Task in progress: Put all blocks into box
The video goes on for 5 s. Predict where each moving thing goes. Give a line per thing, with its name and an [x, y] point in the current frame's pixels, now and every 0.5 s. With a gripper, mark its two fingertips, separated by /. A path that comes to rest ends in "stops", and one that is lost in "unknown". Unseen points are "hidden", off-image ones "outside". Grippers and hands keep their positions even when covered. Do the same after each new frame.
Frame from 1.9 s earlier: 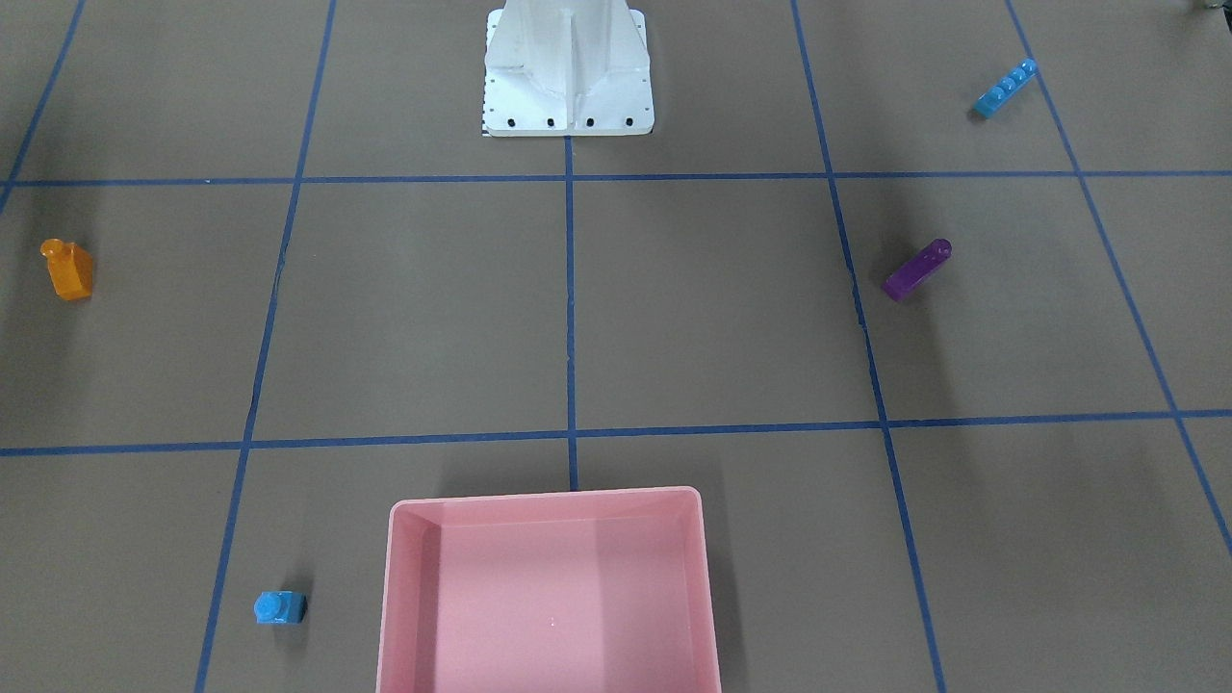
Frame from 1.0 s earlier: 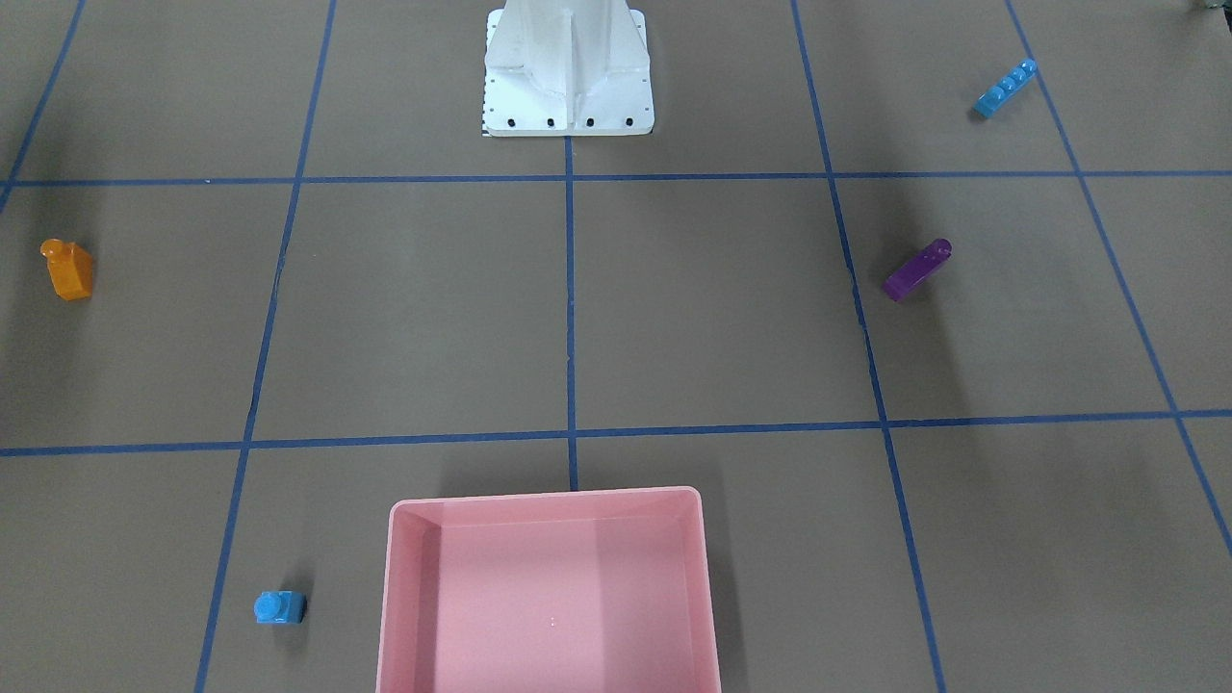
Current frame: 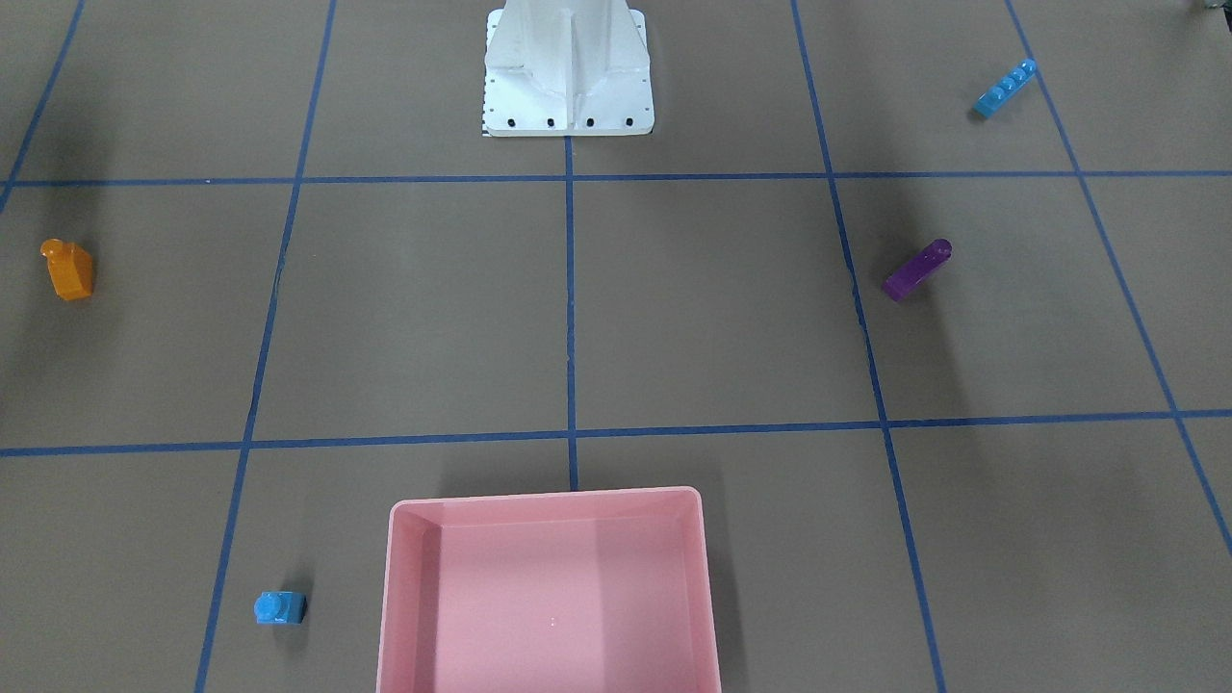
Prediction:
green block: hidden hidden hidden hidden hidden hidden hidden hidden [92, 452] [159, 478] [323, 531]
robot's left gripper: outside outside outside outside outside outside outside/[1204, 310] [1162, 320]/[1086, 303] [1090, 238]/[1023, 219] [1078, 176]/[1020, 150] [1073, 154]/[1020, 125]
robot's right gripper: outside outside outside outside outside outside outside outside outside [228, 510]/[196, 508] [430, 567]/[398, 558]

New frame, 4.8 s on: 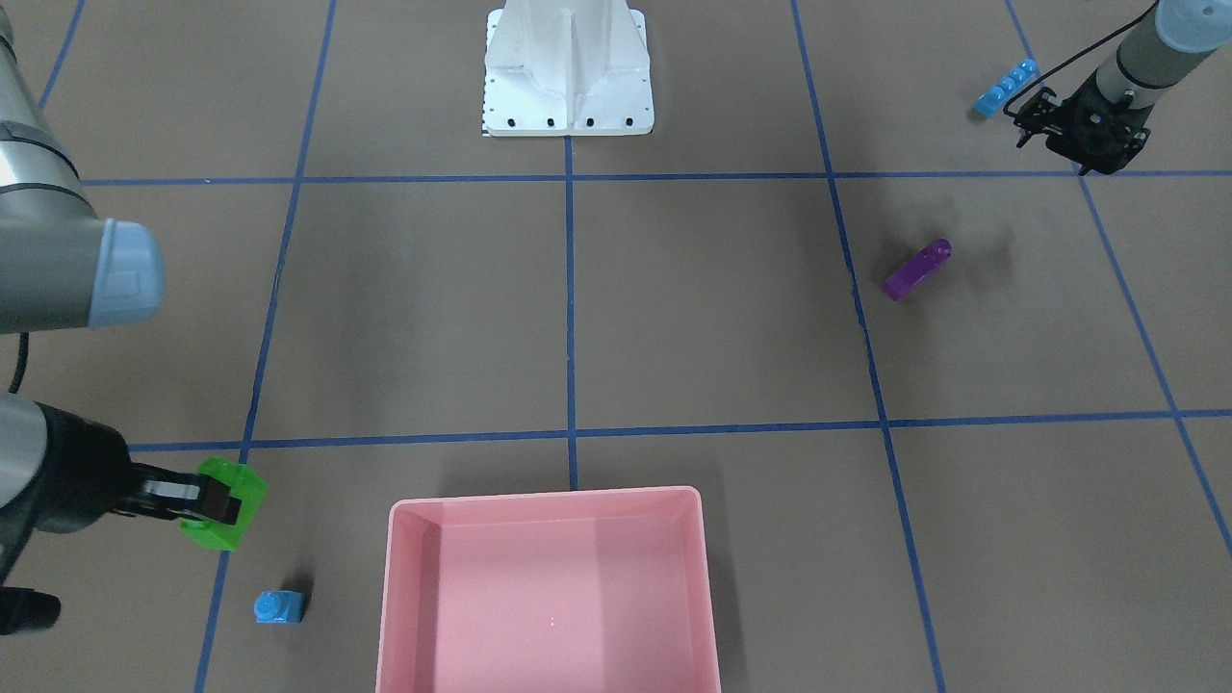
green block: [225, 504] [440, 562] [529, 590] [546, 600] stops
long blue block: [1005, 89] [1005, 89] hidden hidden hidden hidden hidden [940, 184] [882, 262] [796, 365] [659, 519]
orange block: hidden [67, 270] [67, 270] [67, 270] hidden hidden hidden [68, 270] [69, 271] [75, 270] [104, 276]
robot's left gripper: [1077, 161]/[1022, 133] [1068, 146]/[1016, 116] [1030, 123]/[984, 92] [1021, 113]/[980, 85] [1013, 108]/[989, 92] [993, 107]/[977, 98] [980, 132]/[962, 124] [960, 191]/[940, 181] [929, 242]/[906, 232] [822, 361]/[792, 351] [660, 530]/[627, 525]
robot's right gripper: [335, 538]/[302, 532] [495, 587]/[463, 574] [539, 586]/[474, 562] [539, 597]/[456, 566] [365, 587]/[290, 556] [123, 470]/[59, 456] [60, 345]/outside [72, 285]/[8, 286] [86, 274]/[23, 276] [101, 272]/[44, 276] [107, 277]/[84, 280]

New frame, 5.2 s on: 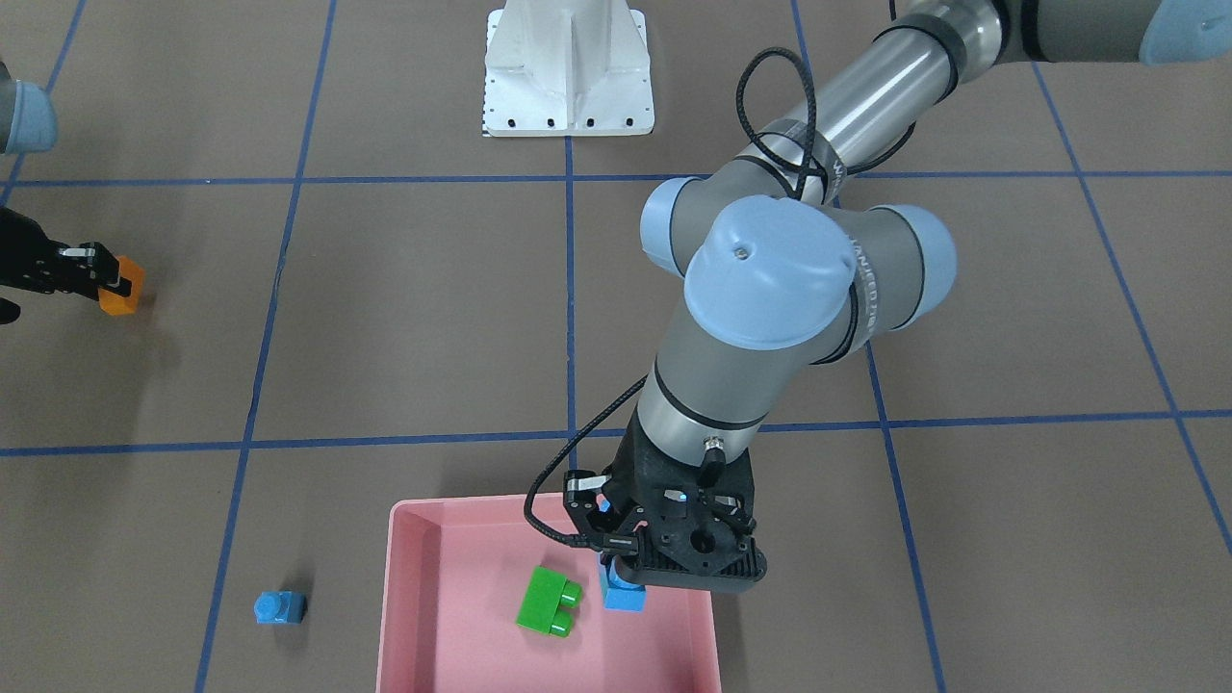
long blue block: [620, 570] [629, 603] [601, 635] [592, 639] stops
orange block: [117, 283] [154, 338] [408, 529] [460, 565] [462, 564] [464, 551] stops
purple block: hidden [916, 270] hidden hidden [916, 270] [916, 270] [912, 269] [898, 266] [878, 323] [800, 425] [710, 535]
small blue block: [279, 608] [279, 608] [279, 608] [279, 608] [279, 608] [279, 608] [279, 608] [279, 608] [279, 608] [285, 626] [292, 647]
robot's left gripper: [636, 566]/[604, 563] [650, 605]/[604, 601] [757, 498]/[669, 484] [894, 355]/[817, 331] [973, 299]/[910, 266] [954, 287]/[902, 252] [930, 273]/[899, 251] [910, 275]/[889, 261] [888, 328]/[859, 314] [808, 423]/[773, 411] [682, 586]/[645, 580]
robot's right gripper: [127, 293]/[104, 297] [231, 403]/[201, 404] [439, 561]/[406, 552] [518, 599]/[485, 588] [538, 612]/[455, 586] [519, 622]/[434, 594] [448, 648]/[360, 622] [322, 660]/[237, 641] [315, 615]/[237, 600] [305, 605]/[254, 596] [296, 622]/[266, 617]

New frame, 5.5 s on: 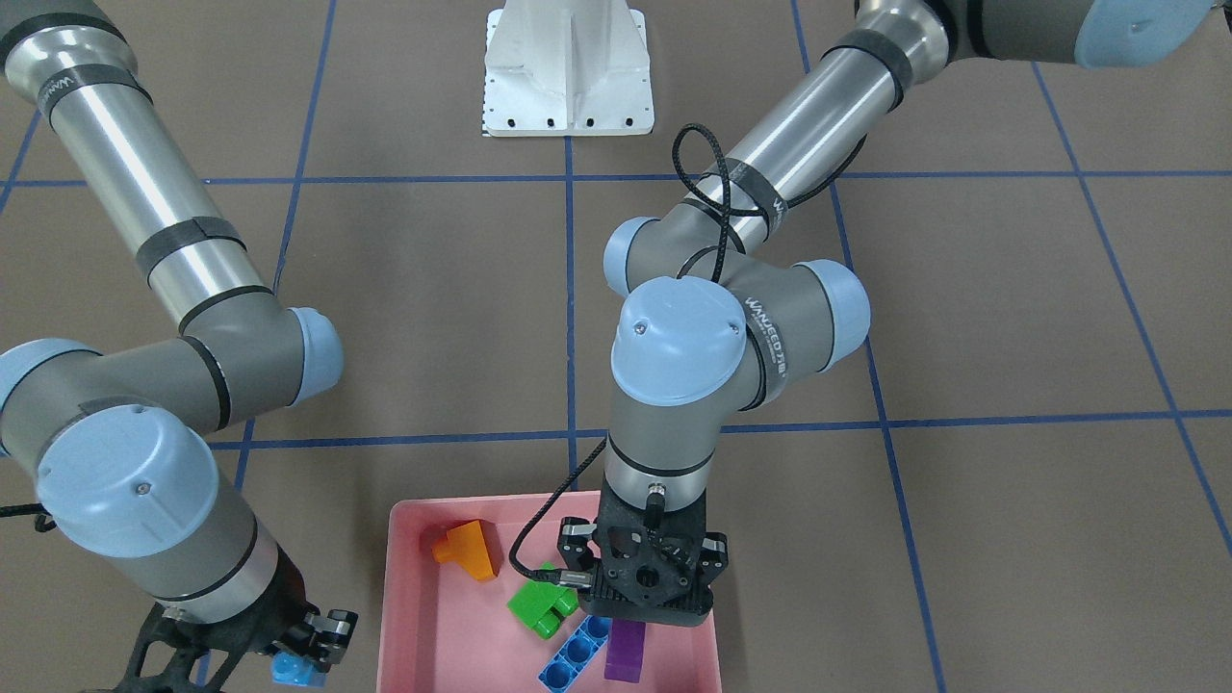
purple block: [628, 635] [635, 655] [642, 674] stops
small blue block: [298, 666] [375, 639] [452, 611] [487, 599] stops
robot's left gripper: [650, 610]/[592, 602] [788, 539]/[685, 519] [1054, 467]/[947, 435] outside/[1131, 385] outside/[1227, 361] outside outside outside/[1230, 247] outside outside outside
robot's right gripper: [350, 660]/[316, 654] [483, 609]/[449, 601] [524, 568]/[441, 554] [369, 507]/[288, 496] [89, 378]/[2, 378] outside outside stops

